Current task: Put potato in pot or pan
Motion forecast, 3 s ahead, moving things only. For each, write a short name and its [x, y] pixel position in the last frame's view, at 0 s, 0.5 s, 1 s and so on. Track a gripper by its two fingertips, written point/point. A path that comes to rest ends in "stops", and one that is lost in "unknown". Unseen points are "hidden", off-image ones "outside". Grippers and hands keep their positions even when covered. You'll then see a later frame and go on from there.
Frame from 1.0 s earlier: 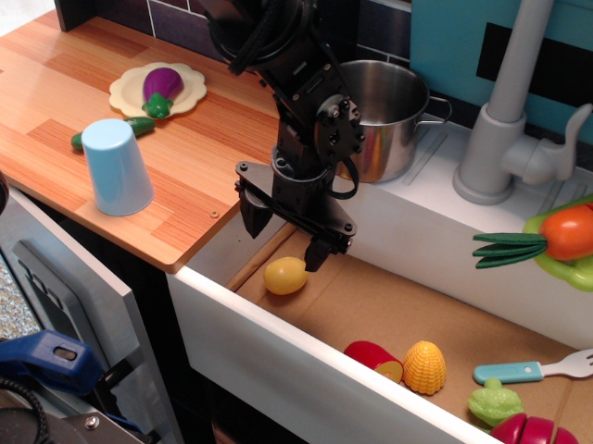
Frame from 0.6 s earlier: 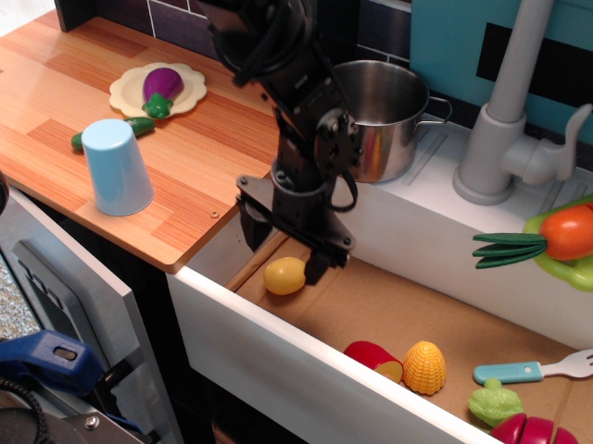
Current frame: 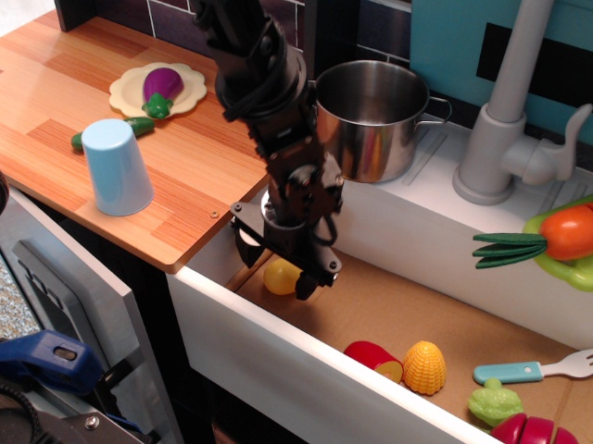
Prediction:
yellow toy potato: [285, 276] [285, 274] [283, 266] [298, 202] [351, 102] [369, 63] [351, 100]
black robot gripper: [249, 267]/[301, 299] [258, 278]/[307, 306] [258, 268]/[305, 290] [272, 202]/[318, 226] [321, 100]/[368, 133] [343, 37]/[388, 82] [330, 22]/[379, 75]

